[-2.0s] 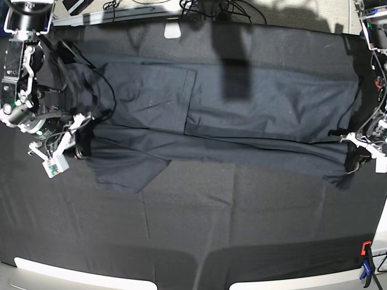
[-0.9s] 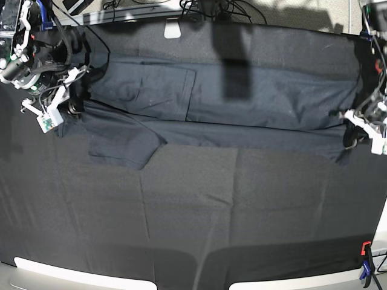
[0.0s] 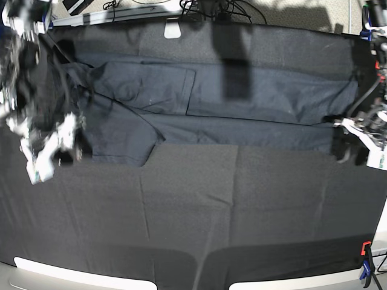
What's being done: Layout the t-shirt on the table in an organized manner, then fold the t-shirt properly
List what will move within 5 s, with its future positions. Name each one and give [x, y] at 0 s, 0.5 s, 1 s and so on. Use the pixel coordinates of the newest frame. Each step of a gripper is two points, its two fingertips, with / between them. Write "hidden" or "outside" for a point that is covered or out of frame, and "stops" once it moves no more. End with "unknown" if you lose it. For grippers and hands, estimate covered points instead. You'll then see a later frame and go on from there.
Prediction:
robot's left gripper: [354, 164]/[338, 160] [342, 166]/[327, 162] stops
robot's right gripper: [88, 155]/[72, 162] [100, 165]/[86, 167] [104, 155]/[90, 158] [97, 161]/[83, 164] [106, 158]/[102, 159] [112, 162]/[111, 163] [147, 120]/[146, 121] [172, 91]/[172, 92] [191, 82]/[180, 95] [181, 108]/[170, 121] [225, 138]/[214, 151]

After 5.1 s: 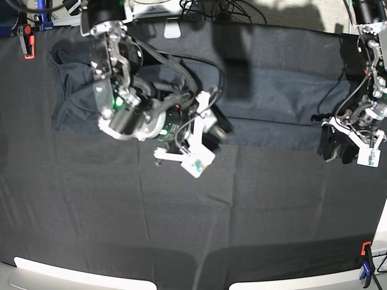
dark navy t-shirt: [195, 101] [195, 101] [195, 101] [195, 101] [195, 101] [195, 101] [195, 101] [196, 101] [197, 100] [200, 100] [214, 100]
robot's left gripper: [342, 163]/[326, 159] [342, 163]/[326, 159] [342, 163]/[326, 159] [342, 163]/[326, 159] [343, 159]/[328, 156] [360, 143]/[346, 143] [354, 124]/[341, 125] [341, 126]/[331, 128] [332, 120]/[329, 120] [354, 121]/[353, 121] [327, 129]/[326, 129]
robot's right gripper: [218, 134]/[207, 147] [142, 120]/[130, 131] [188, 98]/[178, 111] [228, 110]/[219, 121] [220, 145]/[208, 158] [152, 151]/[139, 159] [140, 153]/[127, 160] [140, 153]/[127, 160] [140, 153]/[127, 160] [110, 152]/[97, 159] [71, 160]/[58, 165]

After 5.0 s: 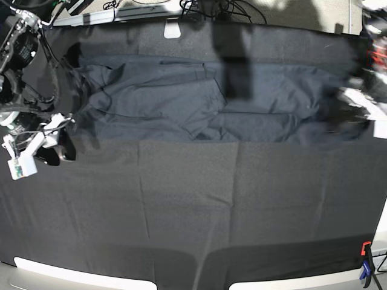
dark navy t-shirt: [214, 100] [180, 100] [176, 100] stops
robot's left gripper: [327, 129]/[326, 129] [225, 124]/[224, 124] [205, 128]/[188, 120] [220, 159]/[197, 144] [245, 130]/[226, 118] [165, 79]/[152, 61] [223, 97]/[206, 82] [251, 142]/[230, 130] [242, 124]/[222, 108] [246, 119]/[228, 106] [226, 107]/[225, 106]

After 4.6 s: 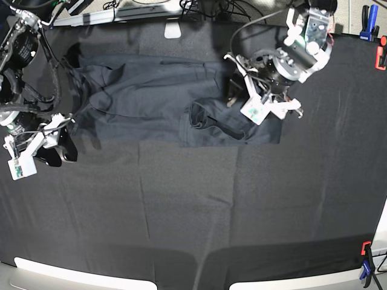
robot's left gripper: [245, 119]/[228, 105] [213, 95]/[213, 94] [200, 74]/[196, 69] [254, 112]/[248, 108] [187, 103]/[182, 99] [175, 134]/[169, 128] [293, 152]/[273, 144] [323, 141]/[304, 135] [323, 141]/[304, 135] [323, 138]/[304, 131] [323, 138]/[304, 131]
robot's right gripper: [73, 161]/[60, 166] [73, 161]/[60, 166] [73, 161]/[60, 166] [73, 161]/[60, 166] [75, 161]/[61, 167] [72, 156]/[59, 162] [52, 123]/[31, 129] [71, 92]/[57, 92] [94, 105]/[80, 104] [93, 107]/[80, 106] [92, 113]/[79, 110]

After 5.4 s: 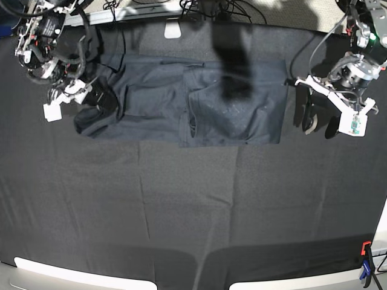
dark navy t-shirt: [184, 101] [184, 101] [178, 102] [171, 103] [164, 105] [206, 105] [230, 107] [236, 105] stops
robot's left gripper: [323, 138]/[304, 131] [323, 138]/[304, 132] [323, 138]/[304, 131] [322, 132]/[304, 126] [322, 130]/[303, 124] [320, 121]/[302, 115] [324, 113]/[306, 107] [347, 112]/[329, 106] [351, 122]/[333, 116] [279, 133]/[261, 119] [260, 127]/[243, 113]
robot's right gripper: [109, 111]/[98, 108] [114, 104]/[102, 102] [128, 103]/[115, 103] [115, 111]/[115, 111] [94, 132]/[93, 133] [226, 145]/[225, 146] [286, 127]/[285, 128] [324, 114]/[310, 131] [303, 148]/[286, 172] [139, 167]/[119, 177] [119, 155]/[100, 162]

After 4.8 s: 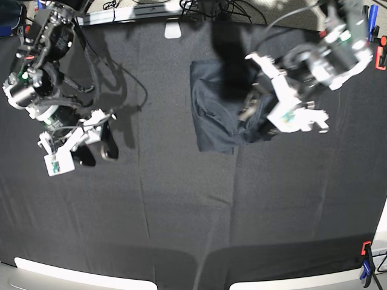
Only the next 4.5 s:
dark navy t-shirt: [236, 105] [239, 103] [241, 101] [243, 100] [243, 100] [243, 100] [244, 100] [255, 100] [258, 101] [258, 101]
robot's left gripper: [255, 131]/[238, 116] [259, 105]/[257, 104] [304, 70]/[303, 69] [343, 98]/[332, 91] [283, 111]/[272, 102] [267, 117]/[255, 110] [264, 119]/[263, 118] [344, 141]/[338, 139] [340, 146]/[330, 142] [293, 78]/[284, 73]
robot's right gripper: [118, 157]/[99, 164] [120, 156]/[100, 163] [120, 157]/[101, 164] [120, 157]/[101, 164] [126, 157]/[107, 165] [126, 156]/[107, 163] [126, 156]/[107, 163] [126, 156]/[107, 163] [127, 156]/[108, 163] [190, 155]/[172, 170]

